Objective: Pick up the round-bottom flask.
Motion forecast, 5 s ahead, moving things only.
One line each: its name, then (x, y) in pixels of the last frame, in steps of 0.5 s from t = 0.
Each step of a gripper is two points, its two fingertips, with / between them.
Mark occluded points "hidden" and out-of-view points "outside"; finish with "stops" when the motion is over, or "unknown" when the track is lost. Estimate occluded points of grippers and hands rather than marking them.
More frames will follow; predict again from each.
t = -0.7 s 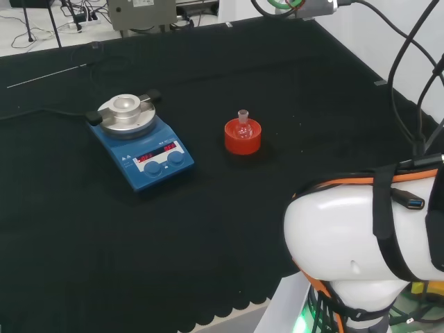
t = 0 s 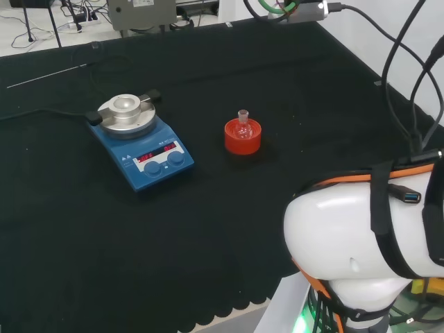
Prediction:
white two-finger gripper: outside (240, 2)/(254, 0) (243, 17)/(257, 8) (245, 45)/(259, 27) (246, 71)/(258, 52) (249, 87)/(259, 64) (249, 101)/(259, 75) (247, 113)/(257, 86) (244, 121)/(254, 94) (240, 123)/(252, 97) (239, 124)/(250, 99)

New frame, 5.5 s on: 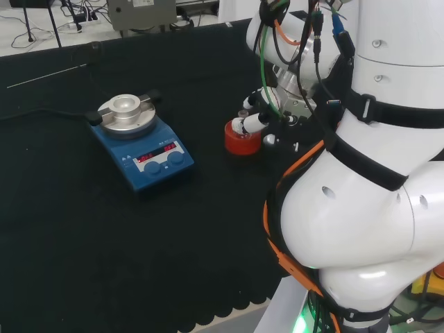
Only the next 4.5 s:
glass round-bottom flask: (243, 126) (243, 126) (243, 126) (243, 126) (243, 126) (243, 126) (243, 126) (243, 122) (242, 116) (242, 112)
white two-finger gripper: (236, 126)/(246, 105) (236, 125)/(246, 104) (236, 125)/(246, 104) (236, 125)/(246, 106) (237, 124)/(246, 108) (237, 124)/(244, 111) (237, 124)/(242, 114) (236, 119)/(241, 109) (236, 113)/(240, 103) (236, 108)/(240, 98)

